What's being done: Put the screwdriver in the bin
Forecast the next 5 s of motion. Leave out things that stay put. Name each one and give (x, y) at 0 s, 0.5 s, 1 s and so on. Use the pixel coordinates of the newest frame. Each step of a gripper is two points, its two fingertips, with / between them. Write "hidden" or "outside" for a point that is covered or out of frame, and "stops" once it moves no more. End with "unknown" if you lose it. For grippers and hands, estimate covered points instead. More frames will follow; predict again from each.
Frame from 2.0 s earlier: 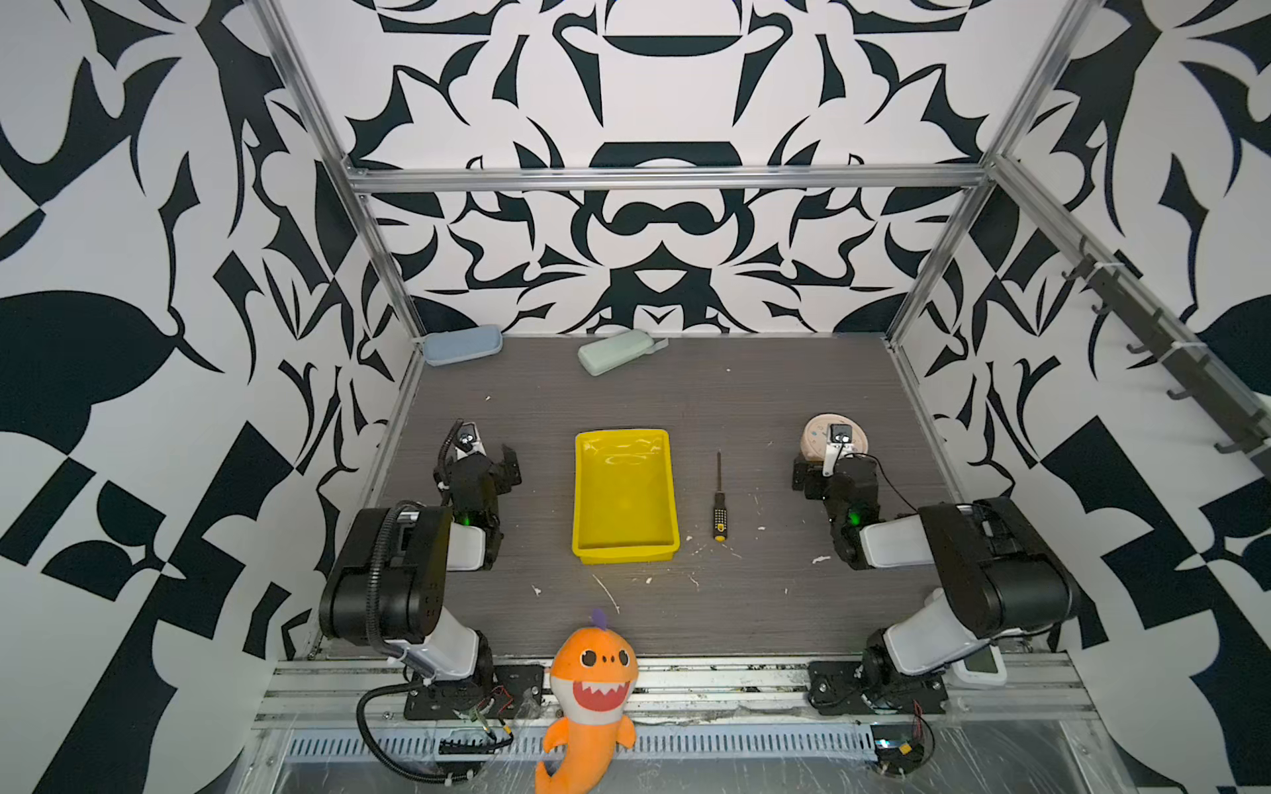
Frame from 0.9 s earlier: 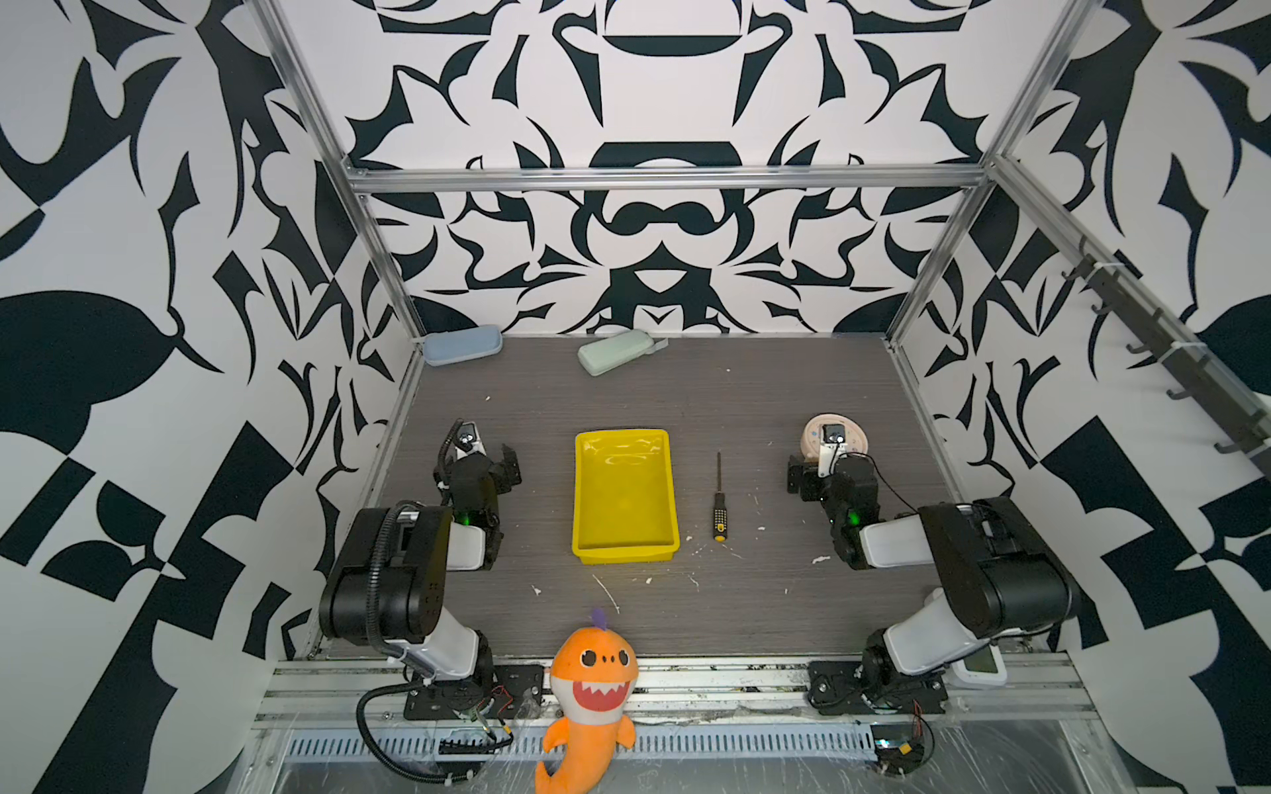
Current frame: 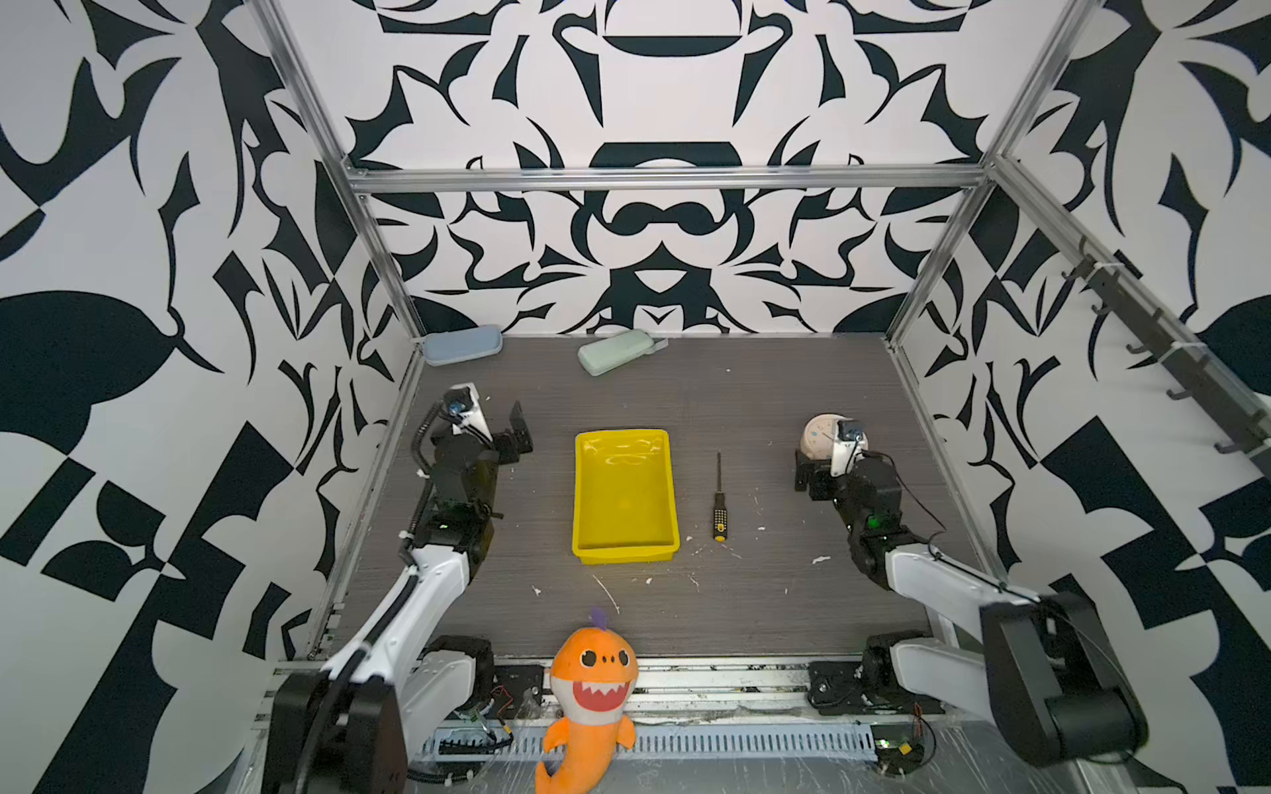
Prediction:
black and yellow screwdriver: (719, 502) (719, 502) (719, 502) (719, 502) (719, 502) (719, 502) (719, 502) (719, 502) (691, 482) (625, 481) (613, 484)
left gripper: (467, 401)/(516, 401) (498, 472)/(520, 466) (481, 490)/(504, 512) (488, 498)/(512, 520) stops
right gripper: (798, 451)/(842, 453) (828, 478)/(850, 463) (846, 478)/(866, 455) (782, 489)/(813, 492) (723, 512)/(749, 514) (708, 516)/(733, 518) (709, 517)/(729, 518) (712, 518)/(726, 518) (684, 498)/(696, 498) (617, 498)/(629, 498) (605, 502)/(617, 502)

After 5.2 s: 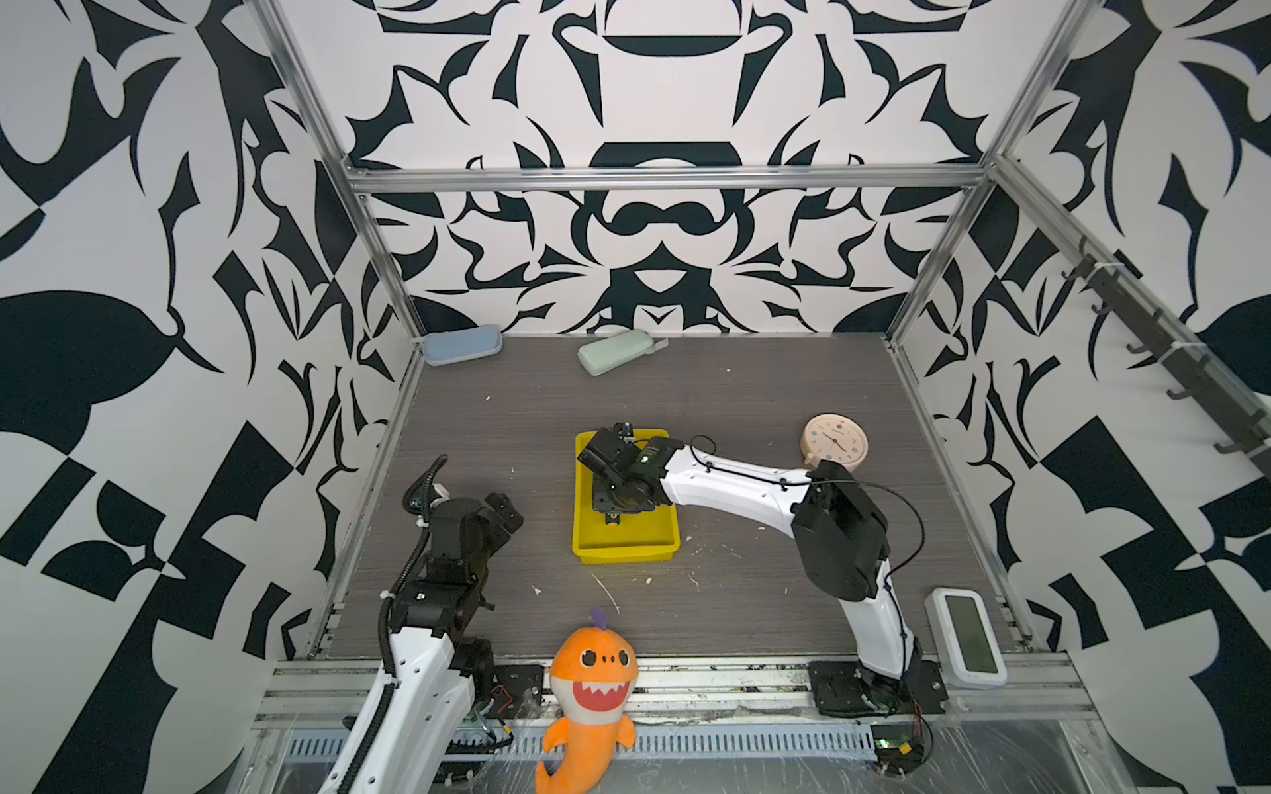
left gripper: (493, 496)/(516, 518) (493, 496)/(516, 518) (493, 496)/(516, 518) (493, 496)/(516, 518) (493, 496)/(516, 518) (493, 496)/(516, 518) (493, 496)/(516, 518) (493, 496)/(517, 518) (494, 496)/(518, 518) (492, 489)/(518, 509) (479, 454)/(516, 462)
right gripper: (606, 504)/(618, 504) (604, 512)/(618, 512) (602, 512)/(620, 512) (603, 500)/(622, 501) (603, 487)/(625, 489) (627, 466)/(649, 469) (666, 438)/(689, 443) (713, 433)/(741, 438) (767, 444)/(802, 446) (809, 454)/(849, 454) (802, 461)/(847, 461)

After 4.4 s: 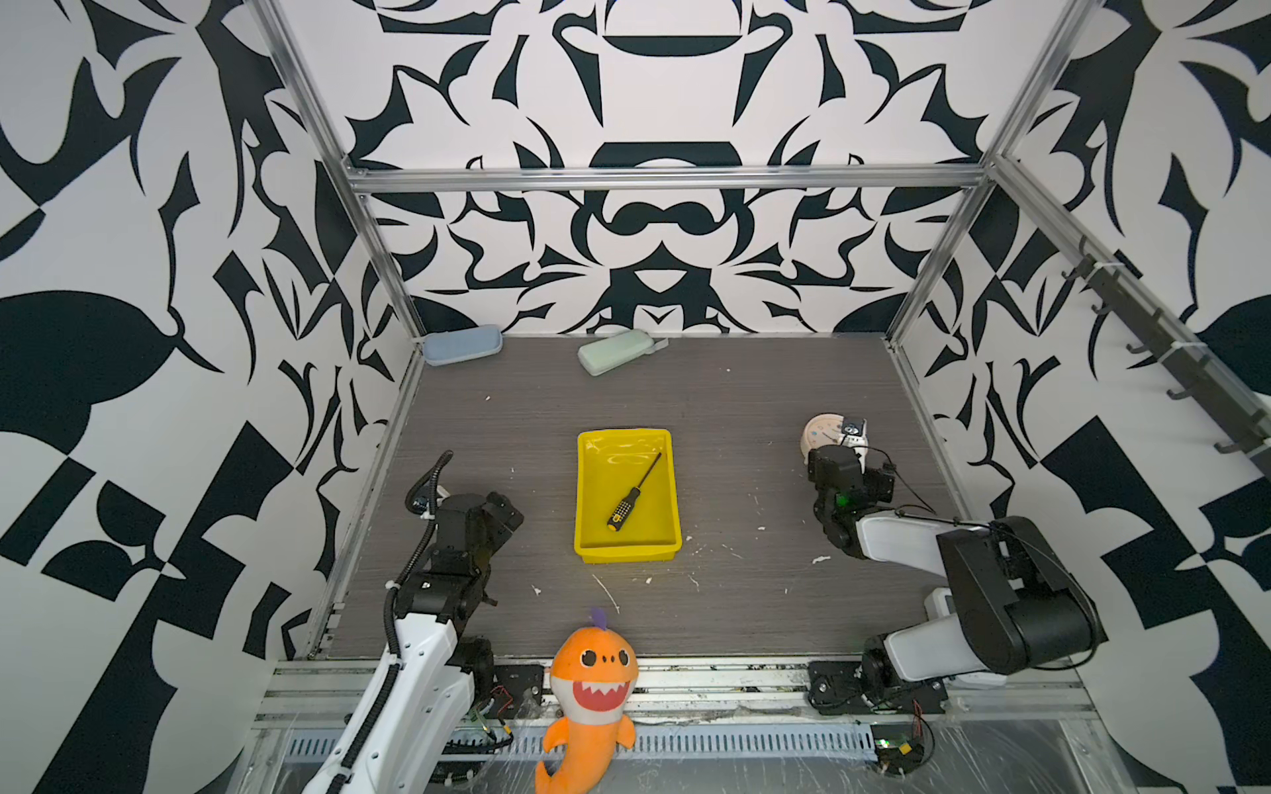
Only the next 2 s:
left gripper: (495, 496)/(518, 518) (481, 461)/(516, 472) (471, 435)/(514, 437) (469, 444)/(512, 446) (455, 441)/(500, 443)

